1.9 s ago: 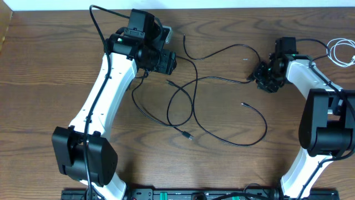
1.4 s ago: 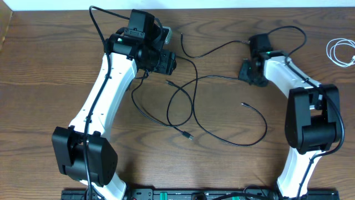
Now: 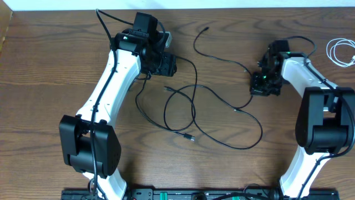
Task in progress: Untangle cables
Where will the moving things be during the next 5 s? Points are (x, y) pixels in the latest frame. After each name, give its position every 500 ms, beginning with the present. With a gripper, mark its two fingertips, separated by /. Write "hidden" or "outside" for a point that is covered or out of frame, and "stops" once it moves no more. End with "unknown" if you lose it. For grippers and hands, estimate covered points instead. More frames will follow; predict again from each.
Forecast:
black cable with large USB plug: (207, 88) (187, 99) (177, 103) (182, 99) (184, 98) (182, 99) (181, 99) (183, 99) (186, 99) (212, 82) (260, 50)
long black cable with small plugs: (193, 109) (191, 109) (190, 109) (190, 109) (191, 110) (192, 110) (192, 110) (192, 110) (192, 109) (196, 105) (206, 95)
robot's left gripper: (160, 68)/(176, 70) (160, 67)/(176, 68) (160, 66)/(176, 68) (160, 66)/(176, 67) (179, 66)/(194, 68) (187, 73)/(201, 71) (195, 71)/(208, 68) (195, 70)/(208, 66) (203, 66)/(215, 61) (176, 63)/(188, 60) (162, 64)/(174, 60)
robot's right gripper: (252, 95)/(252, 95) (222, 99)/(222, 99) (217, 89)/(217, 89) (218, 70)/(218, 70) (212, 67)/(212, 67) (209, 68)/(209, 68) (203, 71)/(203, 71) (202, 70)/(205, 68) (204, 72)/(204, 72) (251, 39)/(251, 39) outside

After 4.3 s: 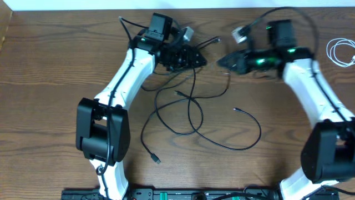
black cable with large USB plug: (189, 98) (248, 59) (263, 47) (263, 46) (264, 47) (265, 49) (267, 51) (267, 53) (273, 50) (286, 41) (303, 30)
long black cable with small plugs: (192, 109) (201, 99) (215, 88) (217, 86) (217, 86) (217, 86) stops
robot's left gripper: (195, 65)/(206, 62) (162, 63)/(175, 59) (161, 65)/(174, 61) (192, 77)/(207, 75) (210, 79)/(228, 78) (212, 86)/(230, 87) (202, 89)/(216, 96) (181, 101)/(193, 108) (176, 106)/(189, 112) stops
robot's right gripper: (219, 62)/(219, 62) outside outside outside outside outside outside outside outside outside outside

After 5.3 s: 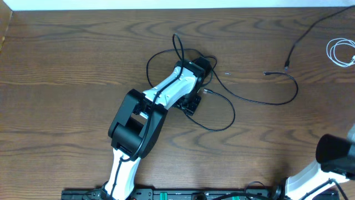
black cable with large USB plug: (314, 24) (315, 44) (318, 43) (318, 43) (318, 43) (318, 43) (320, 45) (327, 52) (331, 57) stops
robot's left gripper: (176, 107)/(188, 114) (176, 107)/(188, 113) (176, 107)/(188, 113) (176, 107)/(188, 113) (176, 107)/(188, 113) (176, 107)/(188, 113) (176, 107)/(188, 113) (176, 107)/(188, 113) (176, 106)/(188, 113) (168, 62)/(189, 69) (120, 54)/(143, 53)
robot's right gripper: outside outside outside (348, 32)/outside (307, 43)/(327, 47) (288, 59)/(303, 60) (287, 66)/(294, 67) (320, 82)/(327, 85) (314, 74)/(334, 88) (295, 36)/(321, 42) (218, 51)/(241, 46)

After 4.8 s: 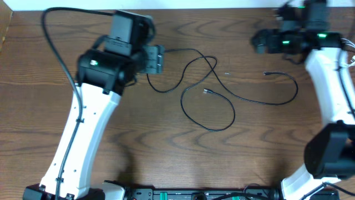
long black cable with small plugs: (215, 84) (215, 84) (215, 85) (212, 87) (210, 89) stops
robot's left gripper: (135, 54)/(159, 55) (116, 56)/(139, 54) stops
robot's right gripper: (249, 41)/(275, 39) (196, 68)/(216, 59) (202, 76)/(213, 70) (209, 75)/(209, 75) (204, 67)/(204, 67) (224, 48)/(234, 46) (200, 78)/(213, 73) (199, 83)/(210, 79) (194, 83)/(212, 78) (197, 82)/(219, 77) (197, 89)/(211, 86)

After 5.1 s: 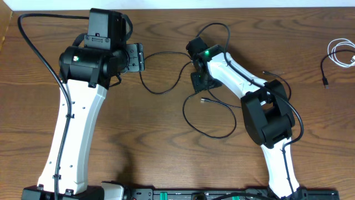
long black cable with small plugs: (209, 91) (211, 93) (213, 93) (245, 76) (280, 69) (294, 68) stops
robot's right gripper: (198, 89)/(210, 86) (207, 93)/(207, 93) (213, 69)/(213, 69) (318, 22)/(318, 22) outside (351, 51)/outside (265, 50)/(287, 49) (235, 72)/(249, 68) (235, 90)/(243, 87) (245, 93)/(245, 93) (263, 66)/(263, 66)

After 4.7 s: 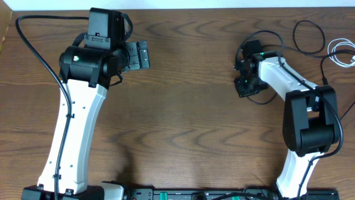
long black cable with small plugs: (297, 68) (297, 67) (297, 67) (297, 67) (297, 67) (298, 67) (305, 73) (313, 82) (316, 86) stops
robot's right gripper: (245, 93)/(245, 93) (299, 54)/(299, 54) (299, 74)/(310, 80) (283, 77)/(292, 80) (274, 80)/(281, 82) (280, 77)/(281, 77) (314, 72)/(314, 72) outside outside (289, 23)/(313, 26) (257, 30)/(288, 21)

